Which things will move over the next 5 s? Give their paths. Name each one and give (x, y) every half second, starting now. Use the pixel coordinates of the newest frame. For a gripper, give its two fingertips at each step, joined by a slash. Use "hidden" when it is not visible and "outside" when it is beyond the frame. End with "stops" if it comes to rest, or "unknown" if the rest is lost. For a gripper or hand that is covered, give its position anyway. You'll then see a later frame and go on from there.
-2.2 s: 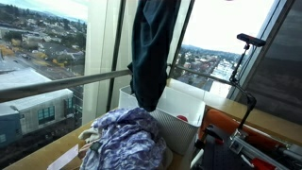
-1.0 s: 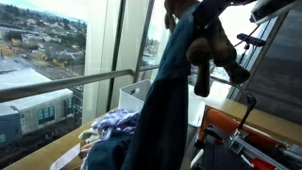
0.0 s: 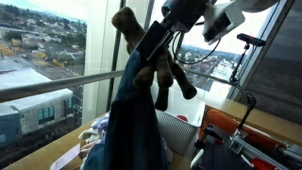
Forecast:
dark teal garment: (130, 125) (117, 138) (114, 146) stops
brown plush animal: (153, 59) (130, 82) (131, 108) (131, 114) (129, 117) (122, 116) (117, 116) stops
gripper: (137, 71)/(137, 71) (118, 91)/(118, 91) (121, 114)/(121, 114) (124, 127)/(123, 128) (126, 104)/(117, 108) (133, 70)/(119, 69) (140, 70)/(127, 70) (165, 82)/(156, 85) (181, 92)/(172, 96) (184, 104)/(175, 109) (185, 114)/(176, 120)

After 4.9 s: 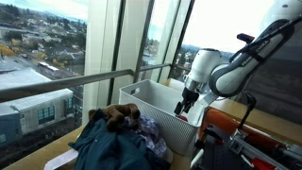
red plush radish with green leaves: (181, 121) (181, 121) (176, 117) (166, 101) (157, 68) (148, 75) (146, 114) (149, 142) (162, 160) (174, 168) hidden
gripper: (185, 113)/(177, 119) (179, 117)/(173, 121) (172, 116)/(171, 117) (163, 95)/(162, 96) (159, 55)/(158, 55) (146, 53)/(145, 53) (143, 90)/(141, 91) (145, 123)/(143, 125) (146, 136)/(140, 144) (151, 113)/(138, 124) (161, 91)/(149, 95)

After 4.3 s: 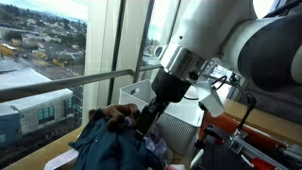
dark teal garment: (114, 147) (114, 147) (114, 147) (114, 147) (114, 147) (114, 147) (114, 147) (116, 147) (124, 146) (147, 141) (159, 131)
gripper: (148, 126)/(138, 138) (157, 102)/(143, 110) (169, 79)/(159, 80) (180, 68)/(173, 68) (171, 89)/(164, 94) (154, 125)/(146, 144) (149, 147)/outside (146, 152)/(142, 163) (154, 141)/(153, 143) (179, 113)/(179, 114) (196, 97)/(197, 97)

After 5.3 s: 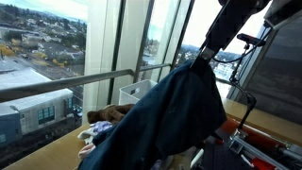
dark teal garment: (161, 120) (154, 104) (146, 89) (141, 74) (153, 57) (171, 44) (176, 47) (176, 57) (176, 65) (174, 81) (171, 91)
gripper: (194, 72)/(194, 72) (189, 6)/(189, 4) outside outside outside outside outside (197, 1)/(197, 0) (191, 24)/(190, 23) (187, 53)/(187, 52) (179, 67)/(179, 66)

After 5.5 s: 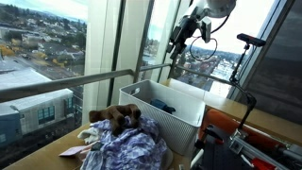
gripper: (171, 59)/(168, 53) (165, 52)/(161, 44) (153, 62)/(147, 57) (148, 77)/(142, 78) (147, 90)/(143, 98) (148, 99)/(146, 111) (148, 107)/(146, 122) (143, 105)/(141, 119) (137, 98)/(132, 109) (134, 103)/(128, 114) (132, 107)/(126, 118)

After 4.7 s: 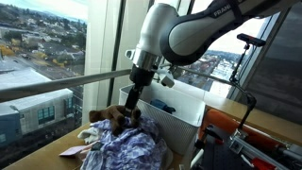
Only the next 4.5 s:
brown plush animal: (116, 117) (115, 118) (114, 118) (114, 115) (115, 95) (131, 62) (152, 69) (162, 86) (163, 94) (165, 102)
gripper: (133, 104)/(128, 116) (131, 108)/(126, 119) (129, 108)/(126, 113) (128, 107)/(127, 108) (127, 90)/(126, 91) (144, 50)/(143, 50) (163, 63)/(163, 63) (173, 85)/(172, 86) (171, 75)/(167, 77) (163, 82)/(161, 89)

